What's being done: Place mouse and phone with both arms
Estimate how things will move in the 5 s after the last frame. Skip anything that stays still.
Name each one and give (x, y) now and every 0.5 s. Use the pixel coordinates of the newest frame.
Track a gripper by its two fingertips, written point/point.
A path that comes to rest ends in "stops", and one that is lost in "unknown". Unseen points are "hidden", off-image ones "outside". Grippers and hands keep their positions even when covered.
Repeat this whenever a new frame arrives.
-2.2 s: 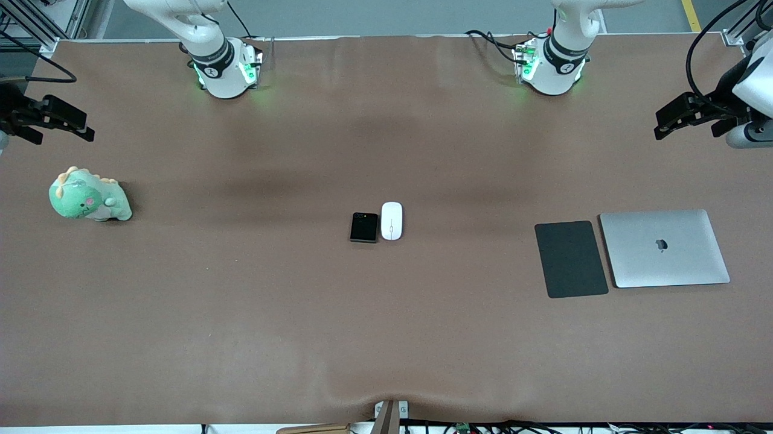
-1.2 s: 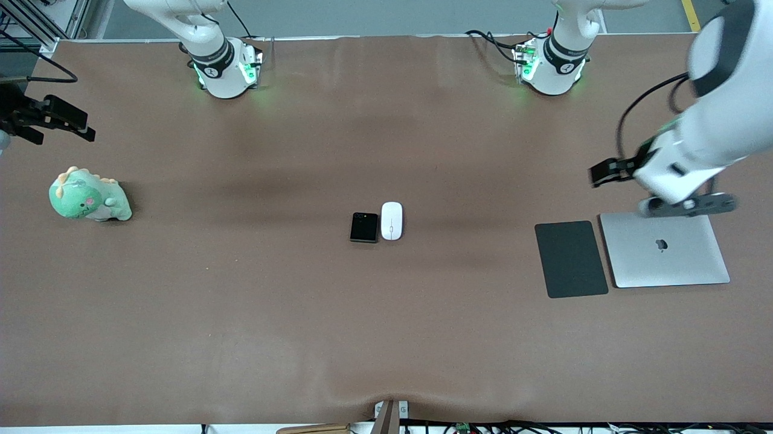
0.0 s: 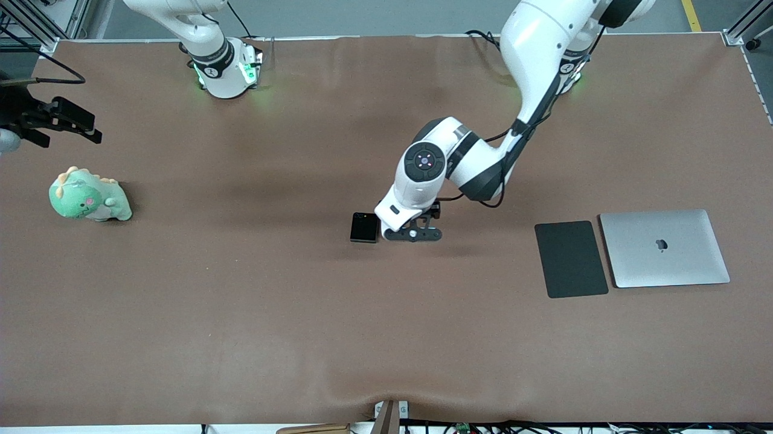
white computer mouse: hidden hidden hidden hidden hidden hidden hidden hidden (544, 242) (574, 250) (581, 257)
robot's left gripper: (388, 219)/(422, 219) (375, 226)/(404, 225) (376, 224)/(402, 224) (379, 225)/(402, 225) (384, 228)/(404, 228) (389, 229)/(408, 229) (409, 242)/(431, 241) (480, 252)/(504, 251) (537, 251)/(559, 250) (577, 259)/(599, 259) (571, 266)/(592, 266)
robot's right gripper: (52, 143)/(100, 139) (63, 150)/(110, 146) (93, 167)/(138, 162) (167, 193)/(210, 190) (228, 216)/(266, 215) (281, 238)/(314, 239) (302, 246)/(335, 247) (327, 245)/(358, 245) (343, 241)/(373, 243) stops

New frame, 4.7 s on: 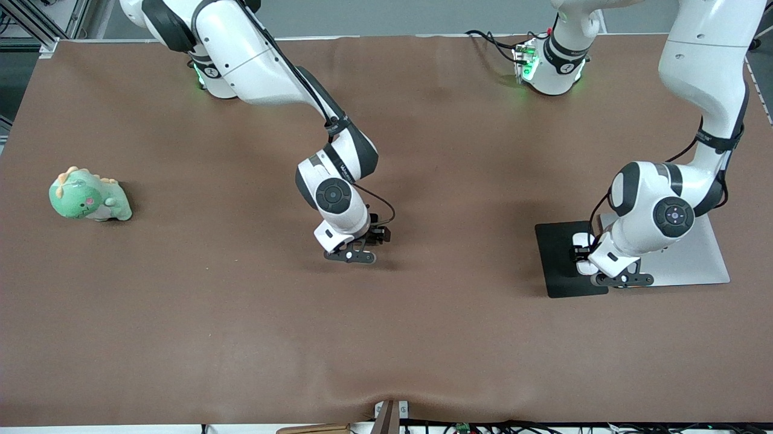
small black folding phone: (364, 227) (364, 227) (347, 227) (330, 228) (293, 229) (228, 232) (163, 235) (156, 233) (151, 231) stops
robot's left gripper: (576, 261)/(597, 261) (570, 266)/(591, 266) (566, 267)/(587, 267) (561, 267)/(589, 267) (576, 269)/(611, 270) (633, 245)/(678, 243) (681, 196)/(733, 191) (682, 158)/(737, 153) (666, 142)/(721, 137) (654, 139)/(707, 137) (653, 139)/(705, 136)
robot's right gripper: (350, 238)/(380, 240) (346, 239)/(376, 241) (346, 236)/(375, 239) (339, 235)/(364, 240) (270, 239)/(298, 246) (197, 248)/(225, 248) (147, 246)/(173, 247) (133, 242)/(158, 244) (133, 240)/(157, 241) (122, 246)/(152, 246) (118, 242)/(154, 239)

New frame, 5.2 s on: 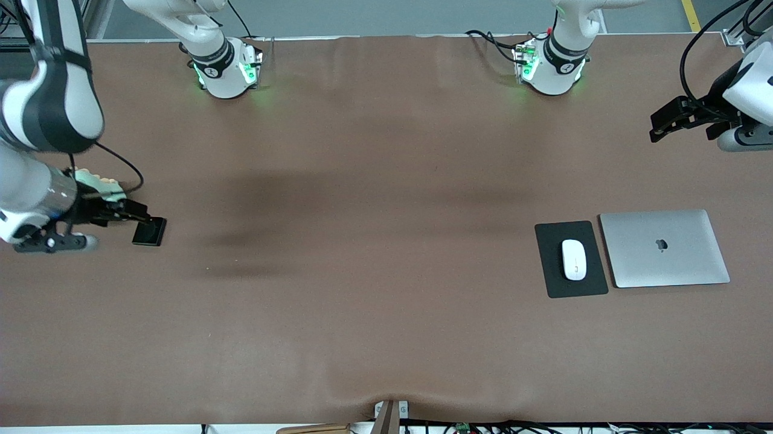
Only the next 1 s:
robot's right gripper: (108, 223)/(147, 221) (63, 185)/(108, 182) (47, 173)/(93, 171)

